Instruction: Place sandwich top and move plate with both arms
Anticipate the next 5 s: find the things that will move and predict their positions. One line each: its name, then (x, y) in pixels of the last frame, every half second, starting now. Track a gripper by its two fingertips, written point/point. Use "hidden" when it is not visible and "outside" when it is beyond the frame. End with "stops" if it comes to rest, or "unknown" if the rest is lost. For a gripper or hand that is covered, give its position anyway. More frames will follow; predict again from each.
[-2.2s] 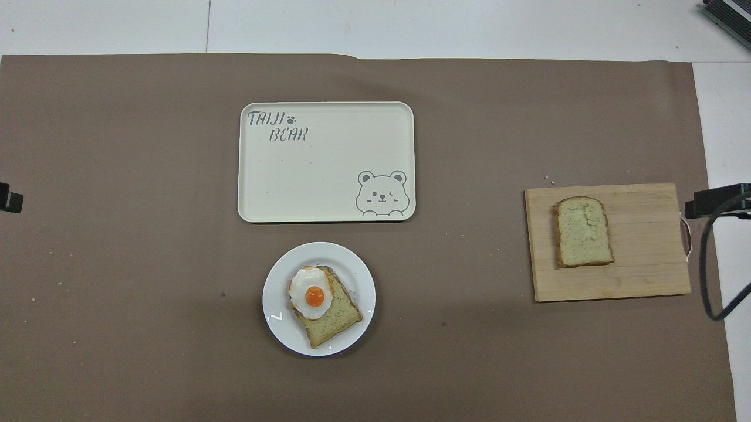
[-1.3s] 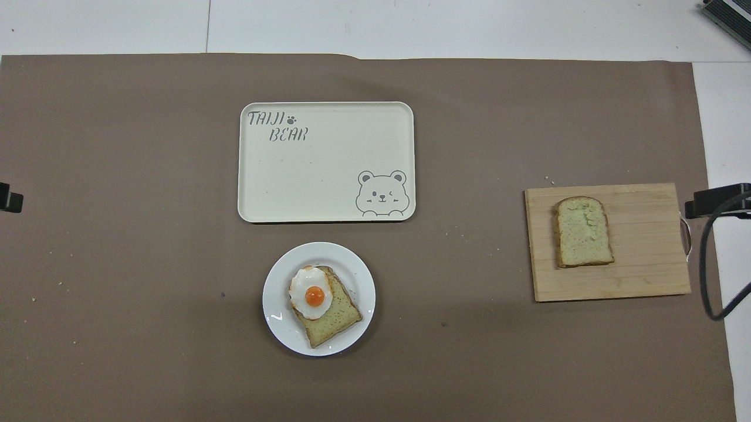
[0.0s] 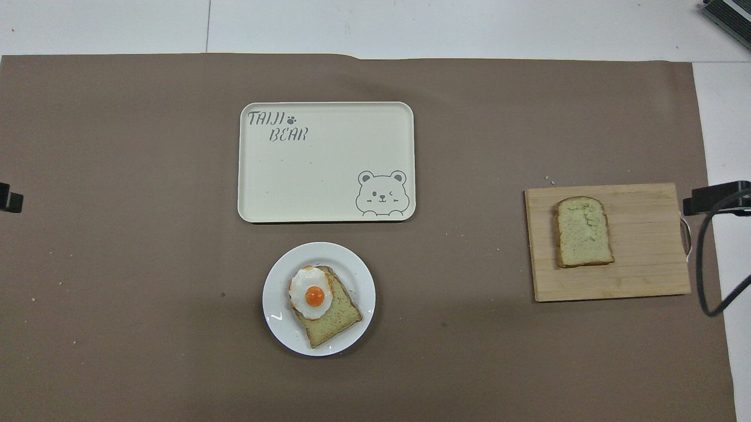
robot's right gripper: outside/(689, 207) outside/(688, 207) (749, 208)/(681, 205) (746, 207)/(679, 205) (745, 209)/(678, 206) (723, 202)/(660, 200) (670, 200)/(618, 197) (641, 197)/(599, 195) (632, 215)/(594, 213) (627, 230)/(590, 227) (609, 231)/(594, 230)

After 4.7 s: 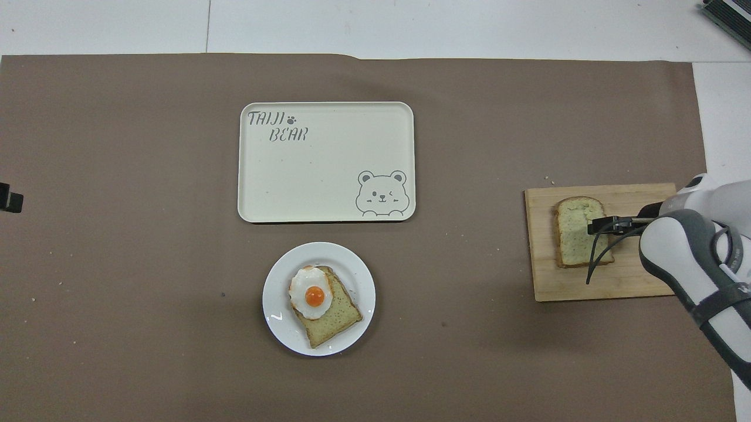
plain bread slice: (583, 231) (583, 231) (586, 224) (586, 217) (555, 225) (487, 239) (400, 266) (335, 289) (316, 297) stops
robot's right gripper: (624, 231)/(590, 229) (604, 231)/(598, 230) (604, 223)/(601, 223) (617, 209)/(614, 209) (579, 213)/(577, 214) (509, 228)/(506, 229) (427, 259)/(424, 260) (352, 290)/(349, 290) (339, 298)/(336, 298) (352, 292)/(329, 291) (417, 257)/(371, 253)

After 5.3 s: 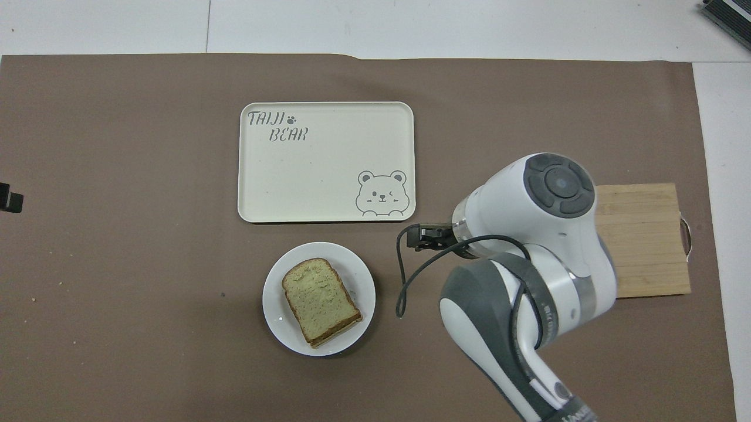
plain bread slice: (320, 300) (320, 300) (320, 300) (320, 300) (320, 300) (320, 300) (320, 300) (327, 299) (331, 287) (324, 241) (320, 179)
round white plate: (319, 299) (319, 299) (319, 299) (319, 299) (319, 299) (319, 299) (319, 299) (325, 297) (327, 287) (320, 243) (317, 182)
sandwich base bread slice: (324, 306) (324, 306) (324, 306) (324, 306) (324, 306) (324, 306) (324, 306) (330, 304) (332, 294) (325, 251) (323, 190)
robot's left gripper: (11, 203)/outside (11, 203)/outside (16, 209)/outside (74, 242)/(14, 239) (191, 271)/(150, 271) (270, 291)/(238, 294) (279, 306)/(260, 310) (290, 316)/(279, 320) (287, 313)/(285, 314) (271, 247)/(270, 247) (268, 184)/(267, 185)
robot's right gripper: (472, 248)/(424, 245) (551, 231)/(499, 225) (641, 212)/(584, 207) (711, 204)/(647, 195) (739, 207)/(670, 199) (732, 222)/(664, 219) (731, 227)/(663, 225) (730, 225)/(662, 224) (729, 225)/(662, 224) (734, 218)/(665, 216) (733, 218)/(665, 216)

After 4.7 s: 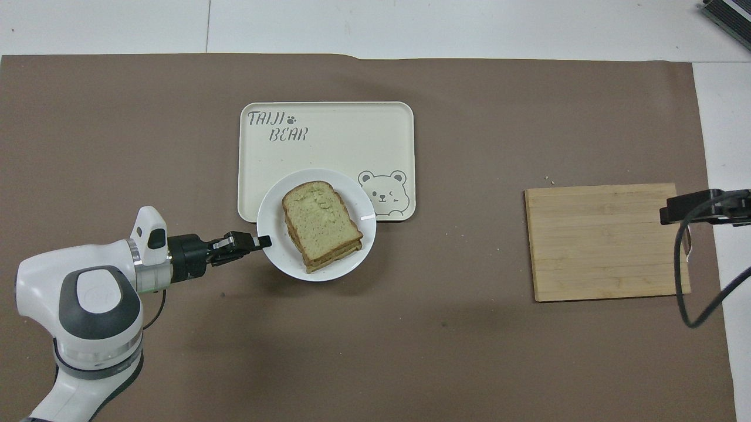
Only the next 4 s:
plain bread slice: (320, 222) (320, 159) (326, 153) stops
round white plate: (317, 224) (317, 162) (322, 155) stops
sandwich base bread slice: (323, 232) (323, 170) (326, 161) stops
robot's left gripper: (267, 223)/(266, 223) (270, 172)/(270, 173) (278, 164)/(277, 165) (276, 161)/(260, 167) (207, 156)/(170, 157) (77, 168)/(17, 158) (34, 188)/outside (36, 188)/outside (29, 189)/outside

